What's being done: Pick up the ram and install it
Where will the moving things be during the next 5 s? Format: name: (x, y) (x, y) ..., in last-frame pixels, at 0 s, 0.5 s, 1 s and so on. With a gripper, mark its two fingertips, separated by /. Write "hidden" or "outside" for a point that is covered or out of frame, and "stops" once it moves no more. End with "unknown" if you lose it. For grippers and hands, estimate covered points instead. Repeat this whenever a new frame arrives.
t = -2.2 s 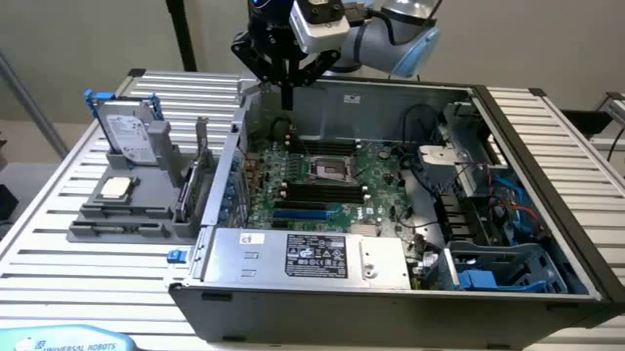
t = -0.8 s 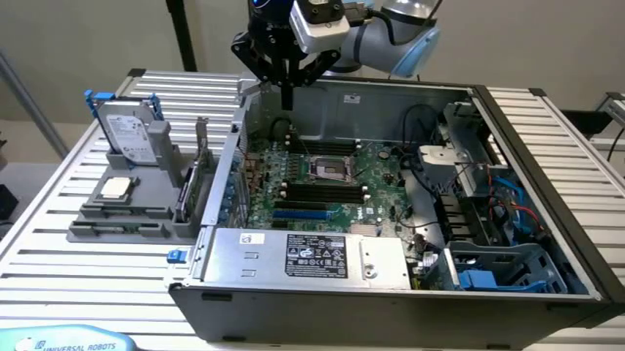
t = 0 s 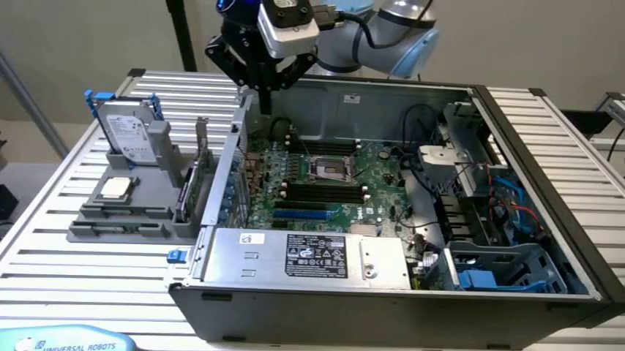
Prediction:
gripper: (270, 109)/(269, 109) (252, 111)/(252, 111) (235, 113)/(234, 113) (217, 114)/(217, 114) (200, 116)/(199, 116) (183, 118)/(183, 118) (166, 121)/(166, 121) (150, 124)/(150, 124) (134, 127)/(133, 127) (118, 130)/(118, 130) (102, 133)/(102, 133)

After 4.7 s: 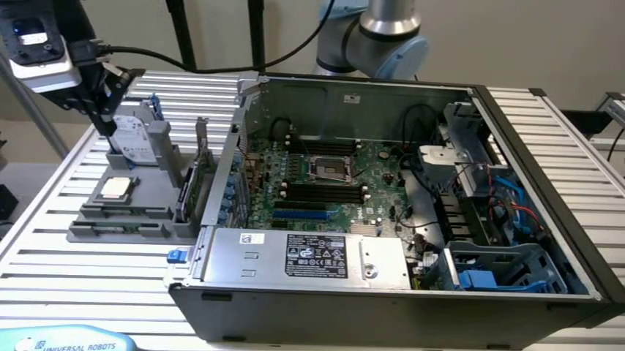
gripper: (112, 131)/(111, 131) (96, 134)/(95, 134) (84, 136)/(84, 136) stops

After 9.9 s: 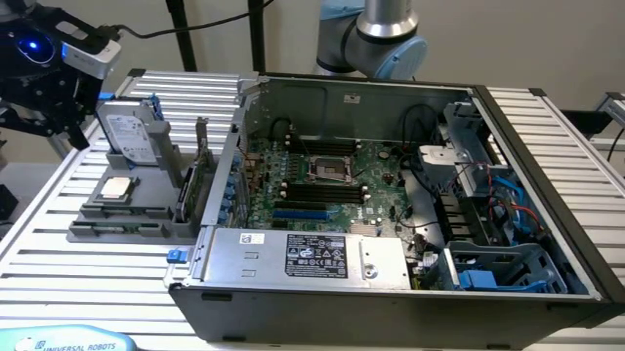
gripper: (81, 145)/(80, 145) (81, 146)/(80, 146) (81, 147)/(80, 147) (81, 149)/(81, 150) (83, 153)/(83, 153) (87, 156)/(87, 156) (90, 160)/(89, 160) (93, 162)/(90, 166) (97, 164)/(89, 175) (98, 171)/(91, 181) (99, 178)/(93, 189)

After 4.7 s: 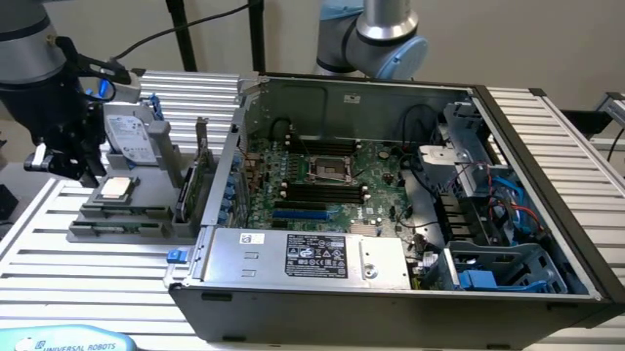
gripper: (98, 174)/(91, 184) (101, 181)/(95, 192) (105, 187)/(99, 198) (107, 192)/(101, 203) (109, 197)/(104, 208) (112, 201)/(106, 212) (114, 205)/(109, 216) (117, 208)/(112, 219) (120, 212)/(115, 223) (121, 215)/(116, 226) (122, 218)/(117, 229)

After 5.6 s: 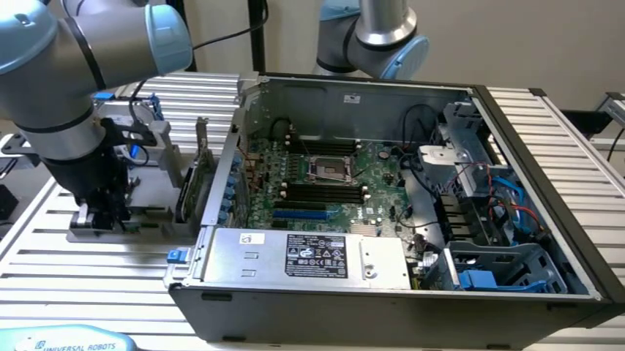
green RAM stick: (117, 229) (117, 229) (117, 229) (117, 229) (118, 228) (118, 227) (118, 227) (118, 227) (115, 223) (112, 219) (109, 215)

